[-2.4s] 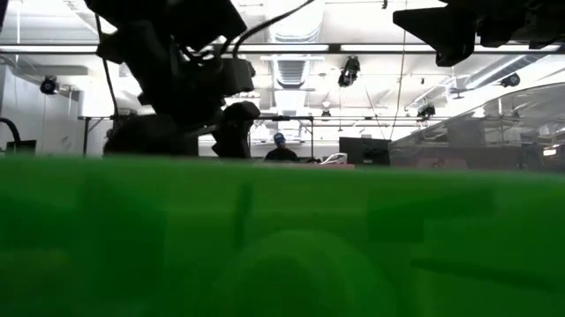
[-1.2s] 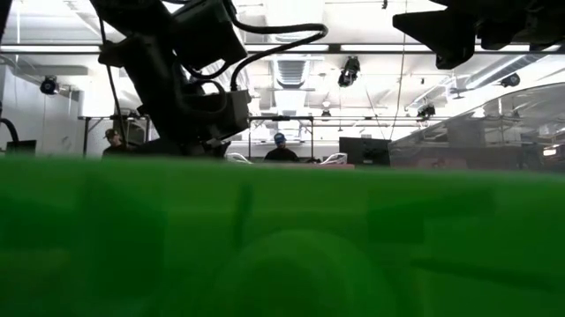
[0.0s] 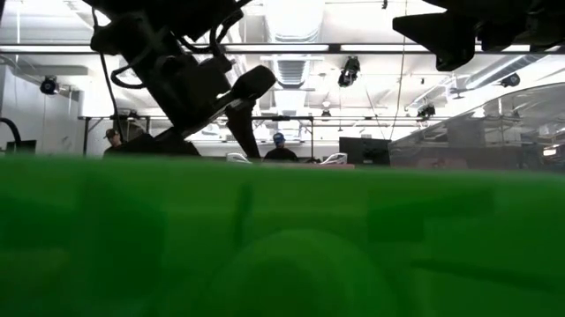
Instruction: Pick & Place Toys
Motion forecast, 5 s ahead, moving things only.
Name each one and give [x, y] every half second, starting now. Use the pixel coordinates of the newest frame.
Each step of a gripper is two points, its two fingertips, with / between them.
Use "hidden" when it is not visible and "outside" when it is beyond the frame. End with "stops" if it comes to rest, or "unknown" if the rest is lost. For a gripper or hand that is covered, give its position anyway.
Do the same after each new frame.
teal toy gear: hidden hidden hidden hidden hidden hidden hidden hidden [289, 133] [337, 76] [359, 62]
robot's left gripper: [260, 168]/[230, 191] [261, 196]/[235, 215] [260, 193]/[235, 212] [259, 180]/[237, 200] [253, 192]/[229, 210] [248, 197]/[229, 211] [242, 203]/[232, 210] [243, 192]/[243, 192] [275, 135]/[275, 135] [328, 51]/[328, 51] [377, 60]/[377, 60]
robot's right gripper: outside/[391, 26] outside/[391, 26] outside/[391, 27] outside/[391, 28] outside/[391, 28] outside/[391, 27] outside/[391, 27] outside/[390, 31] [398, 30]/[381, 57] outside/[379, 29] outside

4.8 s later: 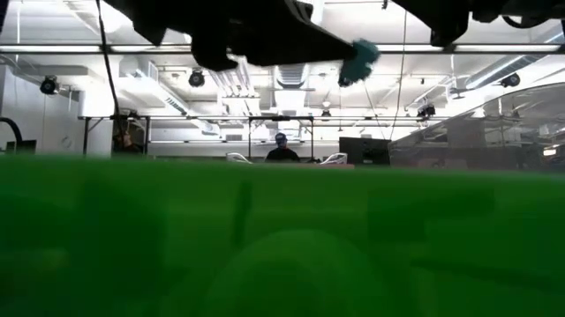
robot's left gripper: [350, 52]/[350, 53] [430, 98]/[430, 98] [438, 105]/[437, 108] [426, 81]/[424, 86] [302, 49]/[299, 40] [214, 77]/[208, 70] [196, 95]/[194, 91] [195, 98]/[193, 95] stops
robot's right gripper: outside outside outside/[389, 2] outside/[389, 2] outside/[382, 23] [321, 55]/[318, 73] [316, 122]/[307, 127] [325, 185]/[317, 178] [327, 195]/[319, 189] [333, 213]/[323, 204] [331, 207]/[326, 203]

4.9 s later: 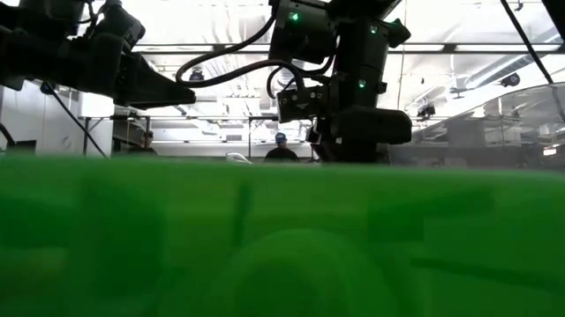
orange toy block: hidden [314, 168] [224, 65] [219, 11] [287, 39] [415, 88] [470, 142] [477, 169] hidden hidden hidden
robot's right gripper: [331, 209]/[326, 205] [319, 169]/[314, 168] [231, 73]/[228, 84] [218, 1]/[214, 22] [292, 45]/[286, 62] [423, 89]/[412, 103] [477, 144]/[465, 150] [490, 181]/[468, 184] [460, 123]/[438, 138] [381, 78]/[374, 94] [355, 102]/[351, 116]

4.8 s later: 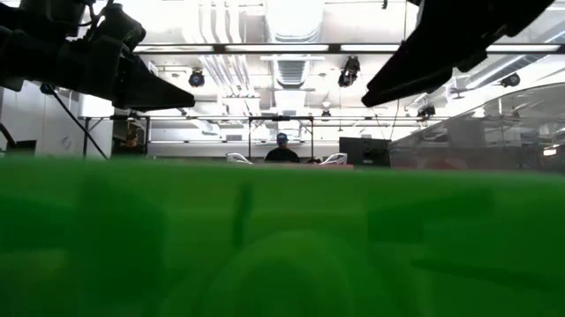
red toy gear: hidden hidden hidden hidden hidden hidden hidden [252, 114] [188, 64] [190, 43] [276, 52]
robot's right gripper: [367, 92]/[363, 105] [336, 125]/[330, 134] [344, 174]/[320, 162] [347, 201]/[316, 187] [352, 232]/[317, 214] [348, 230]/[320, 215] [342, 224]/[329, 218] [310, 186]/[297, 184] [167, 46]/[163, 59] [168, 34]/[168, 49] [268, 49]/[264, 61]

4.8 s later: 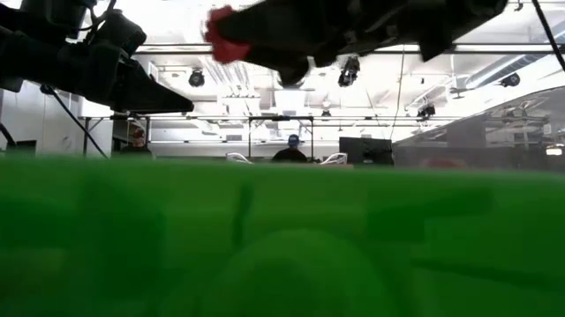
red toy gear: [228, 35] [348, 77] [425, 111] hidden hidden hidden hidden hidden hidden hidden hidden
robot's left gripper: [193, 107]/[190, 105] [193, 107]/[191, 105] [193, 107]/[191, 105] [193, 107]/[191, 105] [193, 107]/[191, 105] [193, 107]/[191, 105] [193, 106]/[191, 104] [193, 106]/[191, 104] [193, 106]/[191, 104] [193, 107]/[192, 104] [214, 120]/[208, 117]
robot's right gripper: [218, 32]/[216, 45] [346, 82]/[340, 91] [438, 116]/[429, 123] [466, 177]/[455, 178] [477, 173]/[455, 177] [458, 137]/[439, 146] outside/[365, 22] outside/[382, 25] [393, 42]/[403, 56] [380, 41]/[374, 59] [376, 64]/[369, 80]

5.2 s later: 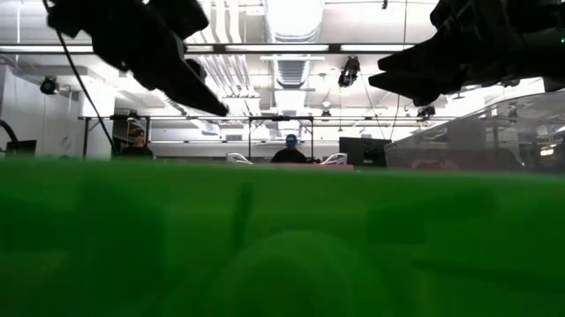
robot's left gripper: [225, 113]/[214, 106] [243, 131]/[225, 121] [240, 152]/[201, 146] [240, 182]/[198, 182] [243, 180]/[201, 180] [239, 220]/[192, 235] [241, 219]/[194, 233] [241, 215]/[208, 227] [261, 193]/[235, 205] [351, 94]/[352, 86] [414, 78]/[430, 60]

